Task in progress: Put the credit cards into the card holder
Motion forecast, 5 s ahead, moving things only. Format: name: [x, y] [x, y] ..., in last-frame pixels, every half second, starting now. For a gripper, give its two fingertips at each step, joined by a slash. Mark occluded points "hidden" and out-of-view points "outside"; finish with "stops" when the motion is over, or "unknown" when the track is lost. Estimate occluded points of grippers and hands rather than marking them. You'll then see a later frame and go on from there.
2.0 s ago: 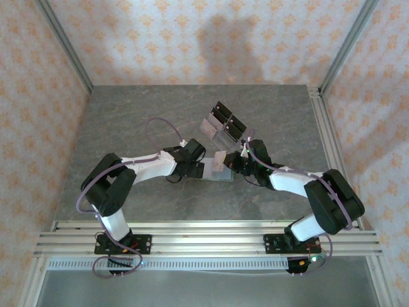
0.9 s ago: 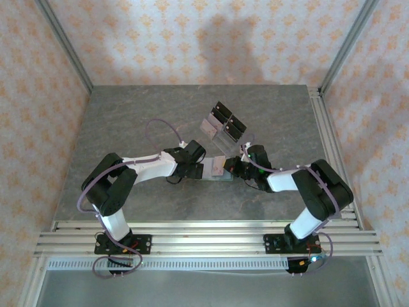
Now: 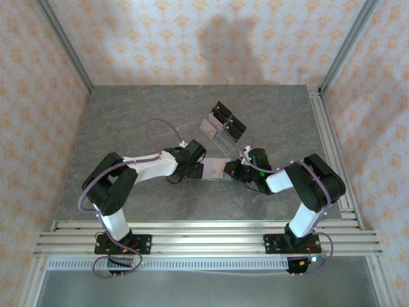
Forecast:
pink patterned credit card: [217, 169] [215, 169] [212, 169] [211, 169] [210, 169] [210, 169] [208, 169] [205, 168] stops
robot's left gripper: [175, 168]/[196, 171] [175, 168]/[196, 171] [175, 168]/[196, 171] [175, 168]/[196, 171] [174, 168]/[196, 171] [168, 166]/[190, 169] [166, 167]/[188, 170] stops
robot's right gripper: [223, 168]/[223, 168] [221, 168]/[221, 168] [217, 168]/[217, 168] [215, 166]/[220, 168] [223, 166]/[229, 169] [220, 161]/[220, 161] [220, 169]/[220, 169] [216, 169]/[216, 169] [211, 168]/[211, 168] [213, 166]/[214, 166] [223, 166]/[223, 166]

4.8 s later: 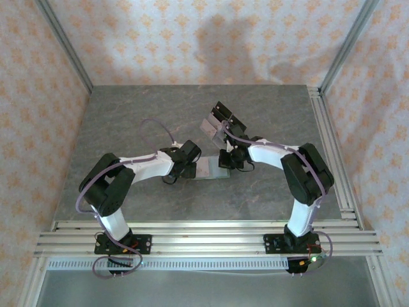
robot's left gripper: [167, 169]/[188, 171] [165, 168]/[187, 170] [165, 168]/[187, 170] [166, 168]/[187, 170] [166, 168]/[188, 170] [166, 169]/[188, 170] [161, 167]/[183, 168] stops
robot's right gripper: [221, 165]/[221, 165] [221, 163]/[221, 163] [211, 165]/[211, 165] [213, 169]/[213, 169] [211, 169]/[211, 169] [208, 169]/[208, 169] [211, 165]/[214, 166] [215, 166]/[218, 167] [213, 156]/[221, 156] [213, 162]/[222, 162] [212, 163]/[219, 163]

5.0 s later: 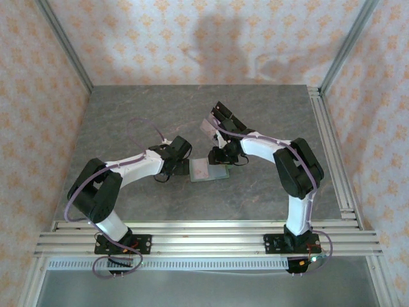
robot's left gripper: [160, 167]/[182, 168] [160, 167]/[182, 167] [165, 167]/[187, 166] [179, 170]/[201, 171] [185, 169]/[206, 171] [183, 174]/[204, 176] [183, 174]/[204, 176] [183, 173]/[204, 175] [172, 169]/[194, 169] [166, 171]/[188, 172] [171, 167]/[194, 167]
robot's right gripper: [212, 163]/[219, 163] [212, 164]/[220, 164] [203, 167]/[210, 167] [202, 167]/[209, 168] [202, 167]/[209, 168] [202, 167]/[209, 168] [207, 154]/[215, 156] [206, 163]/[214, 165] [191, 163]/[199, 165] [189, 160]/[197, 163] [210, 110]/[218, 111]

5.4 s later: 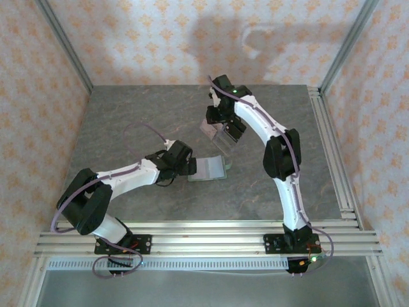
pink patterned credit card: [208, 129] [208, 129] [208, 129] [208, 129] [208, 129] [208, 129] [208, 129] [208, 127] [209, 122] [211, 124] [215, 144]
robot's right gripper: [210, 121]/[217, 121] [207, 125]/[213, 123] [208, 127]/[213, 125] [207, 129]/[212, 127] [207, 127]/[210, 126] [207, 127]/[208, 126] [207, 126]/[208, 126] [206, 126]/[206, 126] [207, 121]/[207, 121] [207, 111]/[207, 111] [222, 144]/[222, 144]

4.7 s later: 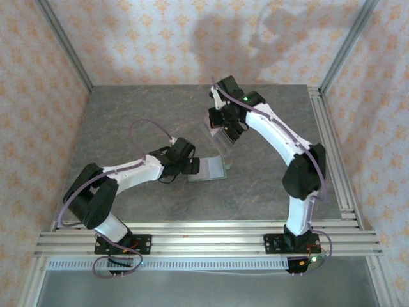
pink patterned credit card: [213, 127] [217, 155] [214, 160] [213, 162] [211, 164] [209, 165] [209, 166] stops
robot's left gripper: [172, 164]/[194, 164] [173, 168]/[194, 170] [169, 169]/[191, 172] stops
robot's right gripper: [213, 121]/[213, 121] [221, 154]/[221, 154] [218, 159]/[218, 159] [217, 163]/[217, 163] [215, 162]/[215, 162] [215, 164]/[215, 164] [215, 165]/[215, 165] [214, 166]/[214, 166] [213, 166]/[213, 166] stops

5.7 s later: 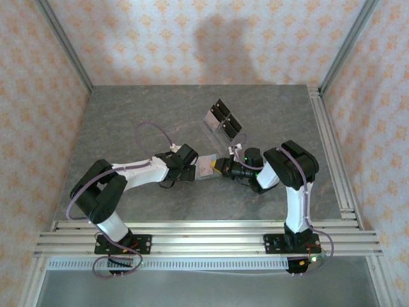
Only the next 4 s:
pink patterned credit card: [205, 166] [205, 166] [204, 167] [202, 167] [200, 167] [199, 167] [199, 167] [197, 167] [194, 168]
robot's left gripper: [166, 170]/[188, 172] [166, 170]/[188, 172] [166, 170]/[188, 172] [166, 170]/[188, 172] [166, 170]/[188, 172] [162, 167]/[184, 168] [155, 167]/[178, 167] [153, 172]/[175, 172] [154, 172]/[176, 172]
robot's right gripper: [211, 165]/[211, 165] [212, 166]/[212, 166] [209, 166]/[209, 166] [208, 167]/[208, 167] [203, 166]/[207, 168] [210, 160]/[214, 160] [210, 166]/[210, 166] [210, 168]/[210, 168] [202, 168]/[202, 168]

